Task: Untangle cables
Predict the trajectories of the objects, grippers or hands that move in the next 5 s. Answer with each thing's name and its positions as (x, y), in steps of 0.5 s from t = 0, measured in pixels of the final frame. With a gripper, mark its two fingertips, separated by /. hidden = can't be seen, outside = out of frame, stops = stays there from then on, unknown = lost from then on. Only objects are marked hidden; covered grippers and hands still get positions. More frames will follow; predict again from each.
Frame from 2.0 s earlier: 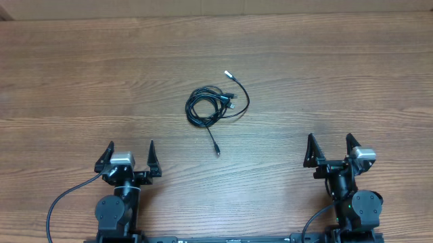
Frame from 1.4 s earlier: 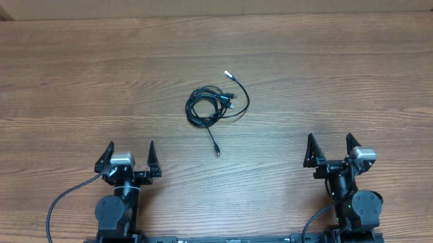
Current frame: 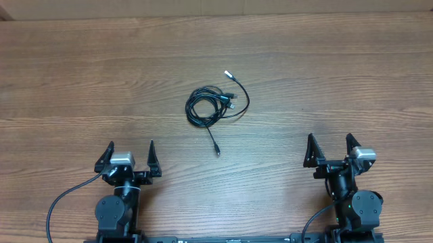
tangled black cable bundle: (212, 107) (212, 107) (212, 107) (212, 107) (212, 107) (212, 107) (212, 107) (212, 107) (218, 107) (240, 105) (256, 110)
robot's left gripper: (114, 143)/(151, 142) (115, 143)/(151, 142) (113, 151)/(150, 149) (110, 150)/(148, 147) (125, 135)/(161, 133) (128, 90)/(163, 88) (160, 100)/(191, 103) (177, 114)/(196, 115) (194, 116)/(194, 116) (224, 101)/(224, 101) (240, 102)/(240, 103)
robot's right gripper: (312, 135)/(346, 135) (312, 135)/(347, 134) (313, 137)/(346, 138) (315, 128)/(350, 133) (310, 115)/(345, 121) (308, 115)/(343, 120) (308, 115)/(343, 120) (308, 116)/(342, 121) (308, 117)/(342, 122) (279, 111)/(305, 108) (263, 119)/(288, 118)

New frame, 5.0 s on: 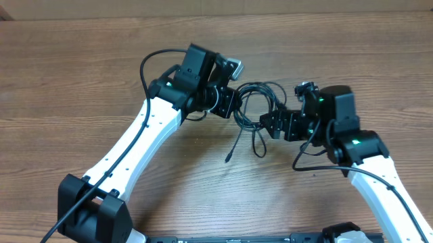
tangled black cable bundle: (256, 110) (247, 123) (242, 111) (256, 118) (275, 128) (283, 132) (287, 132) (287, 132) (287, 132) (266, 128) (244, 124)
robot's left gripper: (240, 102)/(240, 103) (233, 116)/(234, 116) (230, 105)/(230, 105) (246, 110)/(246, 110) (223, 116)/(223, 116) (177, 98)/(177, 98) (226, 93)/(246, 101) (264, 106)/(287, 121) (264, 119)/(282, 133) (245, 125)/(245, 125) (232, 103)/(232, 103)
robot's right gripper: (263, 119)/(288, 118) (295, 114)/(323, 130) (251, 117)/(275, 121) (268, 108)/(297, 116) (291, 126)/(318, 138) (302, 123)/(332, 139) (310, 109)/(343, 127) (333, 114)/(362, 139) (328, 118)/(358, 143) (329, 115)/(358, 139) (299, 116)/(329, 131)

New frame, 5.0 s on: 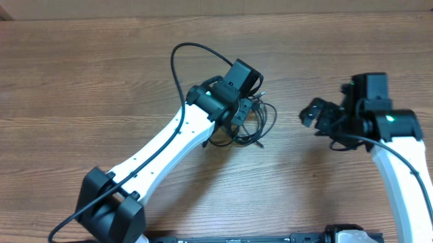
tangled black cable bundle: (244, 124) (237, 123) (230, 119) (221, 110) (193, 107) (182, 106) (183, 107) (186, 111) (189, 115) (227, 85) (221, 89)
robot's left gripper: (232, 103)/(232, 103) (230, 98)/(230, 98) (227, 82)/(227, 82) (140, 25)/(140, 25) (139, 53)/(169, 50) (191, 90)/(213, 93) (199, 108)/(219, 112) (202, 112)/(219, 116) (215, 122)/(215, 122) (231, 69)/(231, 69) (228, 69)/(228, 69)
robot's right gripper: (299, 116)/(329, 131) (258, 124)/(287, 129) (252, 116)/(280, 123) (253, 121)/(282, 128) (254, 123)/(283, 130) (254, 124)/(283, 131) (255, 126)/(284, 133) (255, 126)/(284, 134) (256, 129)/(285, 136) (243, 121)/(269, 126) (228, 106)/(250, 112)

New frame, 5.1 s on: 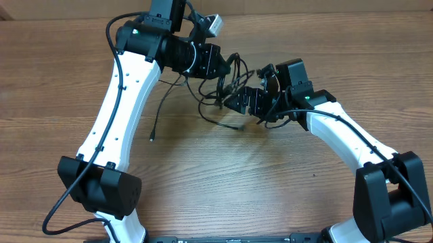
tangled black cable bundle: (218, 91) (227, 99) (243, 112) (252, 106) (256, 103) (257, 109) (259, 116) (256, 118) (250, 118) (242, 121) (234, 121)
robot's left gripper: (229, 70)/(229, 70) (239, 71)/(239, 71) (201, 80)/(201, 80) (171, 74)/(171, 74) (155, 78)/(156, 78) (154, 84)/(180, 77) (197, 87)/(218, 79) (200, 104)/(219, 97) (215, 115)/(235, 110) (208, 116)/(208, 116) (172, 103)/(173, 103)
robot's right gripper: (227, 103)/(249, 109) (243, 87)/(245, 88) (275, 118)/(275, 118) (283, 104)/(283, 104) (268, 80)/(268, 80) (274, 74)/(274, 74) (271, 72)/(271, 72) (266, 74)/(266, 74) (255, 70)/(255, 70) (275, 91)/(275, 91) (328, 109)/(328, 109)

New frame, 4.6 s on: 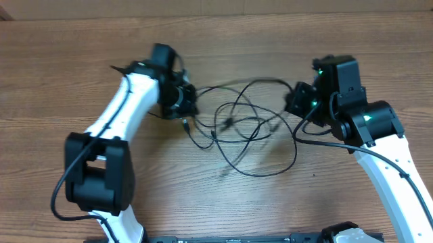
tangled black cable bundle: (241, 122) (232, 121) (225, 119) (225, 122) (230, 127) (233, 127) (232, 128) (232, 128) (232, 128) (231, 130) (235, 128)
robot's left gripper: (195, 112)/(195, 112) (173, 103)/(173, 103) (154, 99)/(154, 99) (172, 97)/(172, 97) (198, 104)/(198, 104) (202, 101)/(202, 101) (211, 108)/(211, 108) (214, 110)/(215, 110) (215, 110)/(215, 110) (208, 109)/(208, 109) (189, 103)/(197, 105)
robot's right gripper: (291, 99)/(291, 99) (328, 109)/(328, 109) (380, 117)/(380, 117) (343, 98)/(362, 112) (288, 88)/(312, 92) (251, 94)/(274, 88) (236, 85)/(257, 76) (236, 73)/(250, 67) (223, 76)/(234, 66) (237, 85)/(237, 85) (276, 91)/(276, 91)

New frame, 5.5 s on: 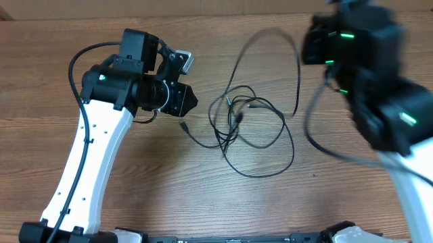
tangled black cable bundle: (246, 119) (247, 126) (247, 126) (247, 126) (247, 126) (246, 125) (249, 121) (267, 107) (270, 105) (266, 117) (265, 118)
robot's left gripper: (188, 101)/(196, 103) (190, 102)/(198, 104) (163, 106)/(177, 106) (150, 109)/(166, 107) (149, 110)/(165, 108) (149, 110)/(165, 108) (149, 109)/(165, 108) (149, 109)/(166, 107) (149, 107)/(167, 105) (198, 103)/(216, 96) (231, 118)/(245, 106)
robot's right gripper: (322, 15)/(322, 15) (340, 20)/(353, 20) (306, 82)/(338, 81) (310, 102)/(339, 108) (311, 112)/(344, 119) (304, 131)/(308, 132) (309, 74)/(309, 74) outside outside outside outside

